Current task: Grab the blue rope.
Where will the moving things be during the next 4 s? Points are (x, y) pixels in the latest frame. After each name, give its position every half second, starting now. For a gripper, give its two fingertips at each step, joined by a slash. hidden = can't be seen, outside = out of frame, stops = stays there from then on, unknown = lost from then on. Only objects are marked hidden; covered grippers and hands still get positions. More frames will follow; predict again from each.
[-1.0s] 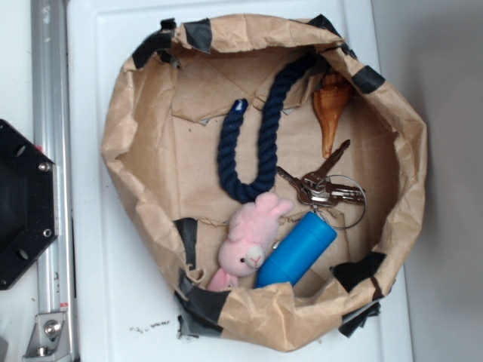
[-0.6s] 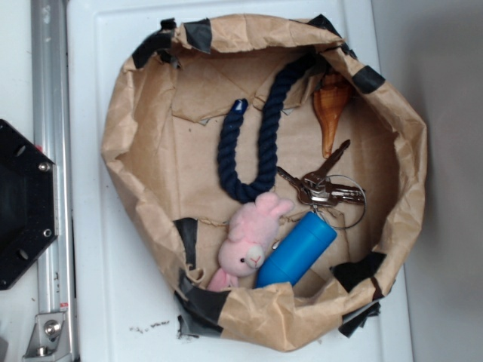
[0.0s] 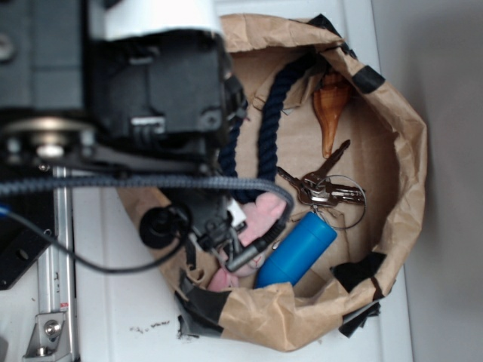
dark blue rope: (260, 133) (260, 133) (260, 133) (260, 133) (260, 133) (261, 134) (262, 139) (259, 149) (251, 151)
pink plush bunny: (249, 240) (249, 240) (249, 240) (249, 240) (249, 240) (249, 240) (251, 241) (233, 242) (218, 238)
blue plastic bottle: (295, 253) (295, 253) (295, 253) (295, 253) (295, 253) (295, 253) (295, 253) (283, 256) (272, 259)
keys on a ring: (325, 188) (325, 188) (325, 188) (325, 188) (325, 188) (325, 189) (325, 192) (307, 219) (297, 229)
black robot gripper: (235, 113)/(215, 192) (232, 112)/(217, 189) (239, 106)/(251, 172) (250, 100)/(283, 156) (276, 90)/(302, 141) (294, 87)/(316, 135) (285, 113)/(312, 160) (265, 135)/(292, 186) (252, 142)/(278, 190)

